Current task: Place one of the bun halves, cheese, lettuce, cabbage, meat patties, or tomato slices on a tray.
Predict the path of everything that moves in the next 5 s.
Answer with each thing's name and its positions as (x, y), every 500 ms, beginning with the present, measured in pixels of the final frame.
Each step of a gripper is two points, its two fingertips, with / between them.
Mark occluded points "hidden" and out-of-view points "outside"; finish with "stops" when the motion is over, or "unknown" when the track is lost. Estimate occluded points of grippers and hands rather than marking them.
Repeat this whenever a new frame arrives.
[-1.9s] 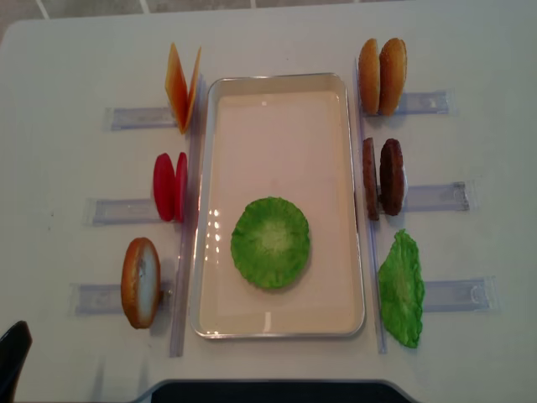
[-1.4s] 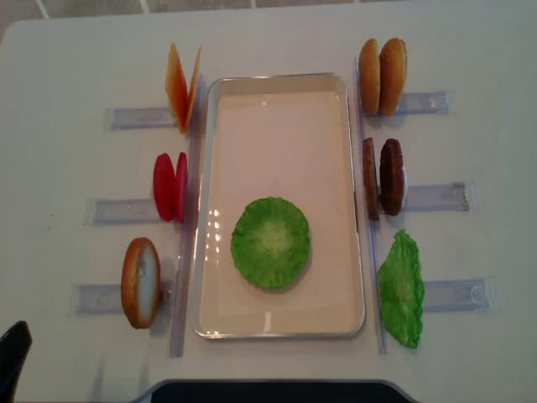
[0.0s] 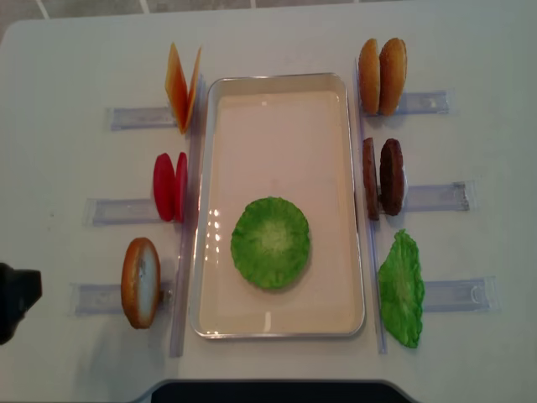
robot's left gripper: outside/(36, 277) outside/(30, 223) outside/(42, 165) (4, 161)/(54, 154) (20, 154)/(70, 151) (82, 153)/(131, 154) (116, 161)/(165, 158) (136, 172)/(184, 170) (153, 178)/(198, 176) (159, 186)/(203, 184) (162, 187)/(205, 186)

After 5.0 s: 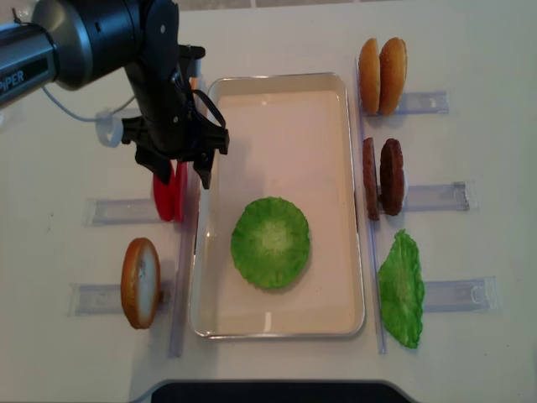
red tomato slice: (181, 187) (181, 187) (181, 187) (180, 187) (180, 185) (177, 155) (173, 134) (163, 145) (147, 165) (179, 176) (231, 175)
robot's left gripper: (162, 187)/(205, 186) (165, 186)/(199, 185) (172, 185)/(188, 185) (174, 184)/(178, 185) (172, 185)/(177, 185) (166, 158)/(170, 158) (160, 130)/(165, 129) (155, 130)/(160, 130) (128, 163)/(133, 162) (160, 186)/(165, 185) (244, 155)/(248, 154)

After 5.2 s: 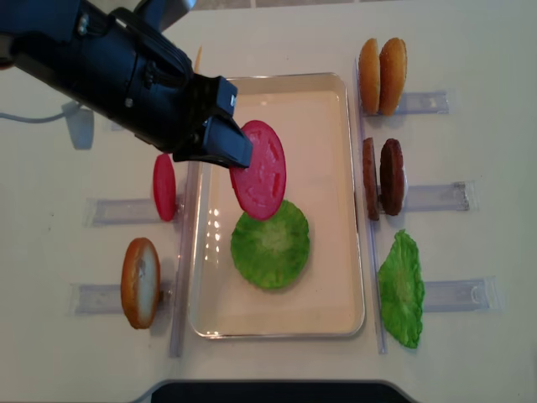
red tomato slice: (258, 170) (260, 200) (264, 226) (264, 219) (269, 221) (271, 223) (273, 228) (274, 230) (274, 230) (272, 232) (269, 236)
robot's left gripper: (266, 149)/(270, 147) (273, 187)/(276, 186) (269, 207)/(272, 206) (267, 203)/(270, 201) (277, 208)/(280, 207) (275, 214)/(278, 213) (278, 216)/(281, 214) (279, 217)/(282, 216) (279, 218)/(282, 216) (272, 222)/(290, 212) (266, 227)/(297, 209)

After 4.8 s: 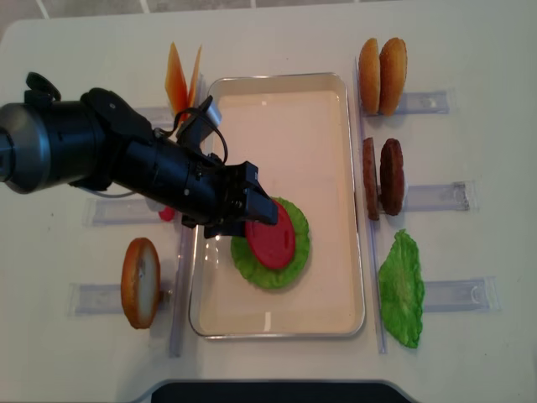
red tomato slice: (270, 234) (268, 238) (267, 242) stops
robot's left gripper: (269, 225)/(295, 210) (262, 231)/(300, 208) (251, 243)/(291, 220) (245, 235)/(286, 214) (251, 217)/(294, 197) (207, 153)/(258, 140) (159, 132)/(214, 128) (75, 117)/(129, 110) (29, 115)/(84, 107) outside/(42, 71) outside

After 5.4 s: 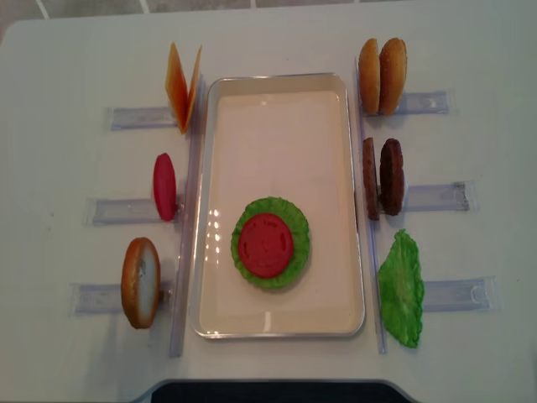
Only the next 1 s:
robot's left gripper: outside outside/(8, 279) outside/(25, 308)

